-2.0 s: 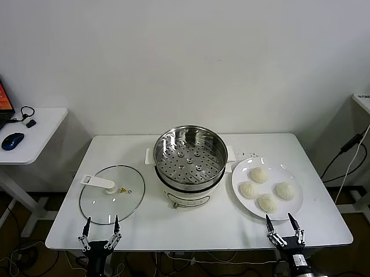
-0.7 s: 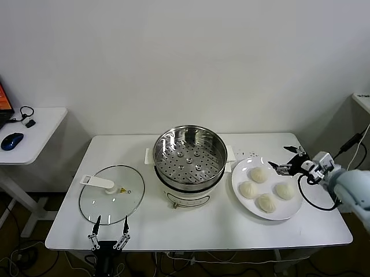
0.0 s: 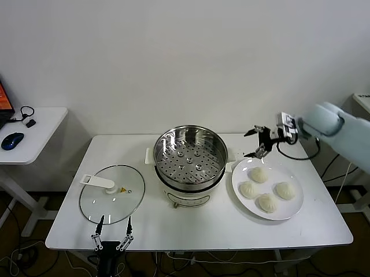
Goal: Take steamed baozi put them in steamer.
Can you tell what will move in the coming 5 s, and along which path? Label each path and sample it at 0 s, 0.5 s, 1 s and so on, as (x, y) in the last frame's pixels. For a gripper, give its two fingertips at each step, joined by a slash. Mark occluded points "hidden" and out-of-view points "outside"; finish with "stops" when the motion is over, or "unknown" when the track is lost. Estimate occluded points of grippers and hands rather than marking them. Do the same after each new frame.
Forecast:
white baozi: (259, 175) (259, 175) (259, 175) (259, 175) (259, 175) (259, 175) (259, 172) (258, 156) (237, 123) (202, 129) (186, 139)
robot's right gripper: (244, 137)/(246, 158) (270, 153)/(278, 172) (272, 157)/(279, 175) (262, 162)/(268, 180) (260, 164)/(264, 181) (260, 165)/(263, 181) (259, 165)/(262, 179) (255, 140)/(262, 154) (224, 111)/(238, 122) (188, 122)/(204, 129) (178, 133)/(192, 140)

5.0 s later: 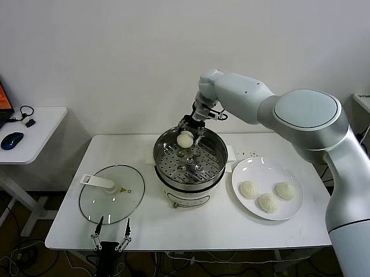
white baozi: (249, 189) (249, 189) (249, 189) (249, 189) (249, 189) (249, 189) (249, 189) (249, 189) (249, 186) (252, 176) (247, 165)
robot's right gripper: (178, 133)/(192, 140) (176, 132)/(194, 141) (186, 127)/(205, 138) (223, 126)/(242, 143) (257, 143)/(264, 164) (251, 166)/(254, 185) (251, 175)/(254, 194) (249, 179)/(253, 198) (248, 180)/(252, 197) (250, 178)/(253, 189) (254, 153)/(258, 165)

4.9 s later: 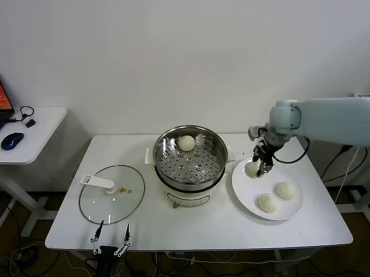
white baozi: (253, 169) (223, 150) (200, 142) (189, 149) (178, 157) (172, 161) stops
robot's right gripper: (254, 159)/(258, 171) (230, 133)/(233, 147) (186, 136)/(189, 150) (173, 148)/(175, 161) (171, 143)/(174, 162) (200, 132)/(204, 151) (249, 142)/(256, 161) (270, 170)/(279, 190) (270, 182)/(278, 202) (266, 191)/(273, 211) (266, 193)/(272, 209)

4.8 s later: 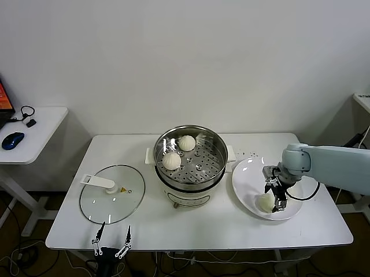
white baozi: (268, 203) (267, 186) (266, 170) (239, 168) (212, 165) (195, 165) (194, 170) (193, 173) stops
robot's right gripper: (266, 192)/(273, 211) (266, 192)/(271, 206) (262, 160)/(271, 175) (231, 135)/(245, 149) (193, 149)/(210, 158) (184, 163)/(203, 168) (180, 164)/(202, 169) (193, 151)/(215, 159) (252, 141)/(268, 158) (287, 159)/(297, 179) (289, 173)/(296, 193)

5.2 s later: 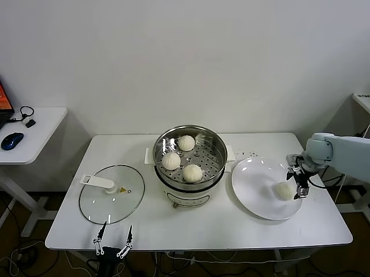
white baozi: (285, 190) (285, 190) (283, 188) (271, 179) (244, 160) (217, 141) (208, 145) (206, 153) stops
robot's left gripper: (106, 221)/(131, 225) (107, 221)/(131, 226) (106, 221)/(131, 225) (107, 219)/(132, 223) (109, 217)/(134, 221) (106, 215)/(131, 220) (105, 216)/(129, 220) (105, 218)/(129, 222) (106, 217)/(130, 221) (108, 215)/(132, 219) (107, 214)/(131, 218)
robot's right gripper: (288, 178)/(295, 197) (285, 180)/(290, 199) (283, 182)/(287, 197) (276, 171)/(281, 184) (255, 133)/(259, 147) (217, 127)/(221, 141) (207, 137)/(211, 150) (205, 146)/(210, 160) (205, 137)/(210, 156) (204, 113)/(201, 133) (221, 95)/(208, 116)

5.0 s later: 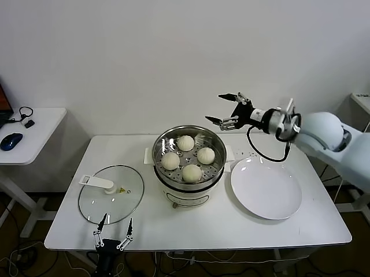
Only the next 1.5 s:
robot's right gripper: (221, 95)/(208, 116) (228, 88)/(208, 109) (259, 179)/(239, 190) (272, 211)/(250, 218)

